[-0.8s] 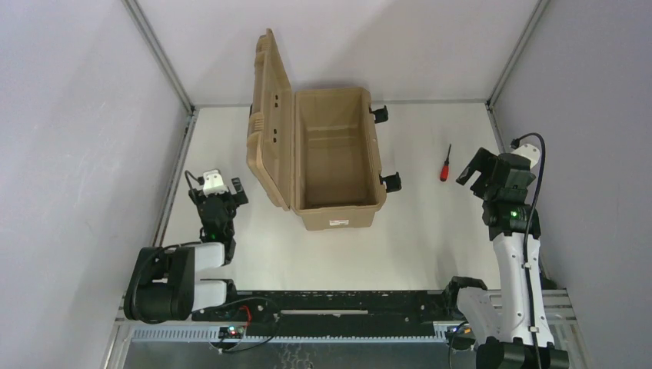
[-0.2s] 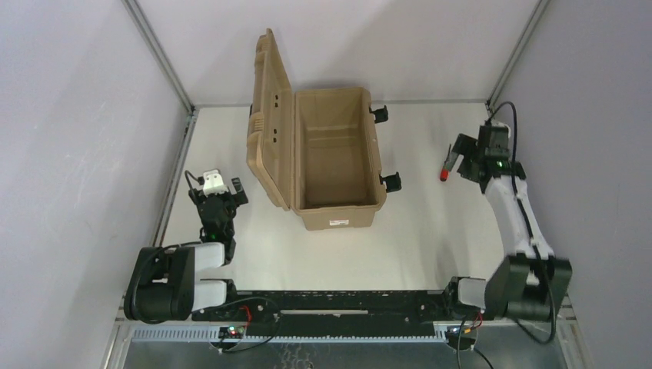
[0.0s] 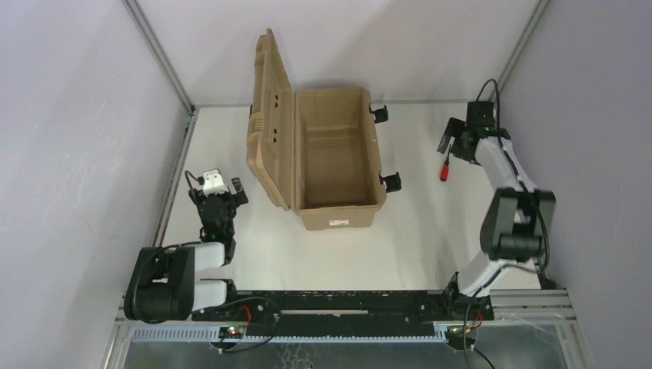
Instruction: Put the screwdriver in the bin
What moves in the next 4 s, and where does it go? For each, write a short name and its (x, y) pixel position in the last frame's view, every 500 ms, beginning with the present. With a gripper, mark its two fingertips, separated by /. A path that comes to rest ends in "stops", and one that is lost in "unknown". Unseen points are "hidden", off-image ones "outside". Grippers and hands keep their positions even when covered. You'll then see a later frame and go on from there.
red-handled screwdriver: (446, 165) (446, 165) (454, 153) (407, 106) (381, 126) (356, 149) (334, 169) stops
right gripper: (440, 152)/(455, 156) (440, 167)/(450, 170) (449, 156)/(458, 158) (403, 116)/(412, 116) (375, 130)/(388, 130) (348, 147)/(365, 146) (330, 160)/(351, 158) (382, 139)/(402, 138) (434, 118)/(454, 119)

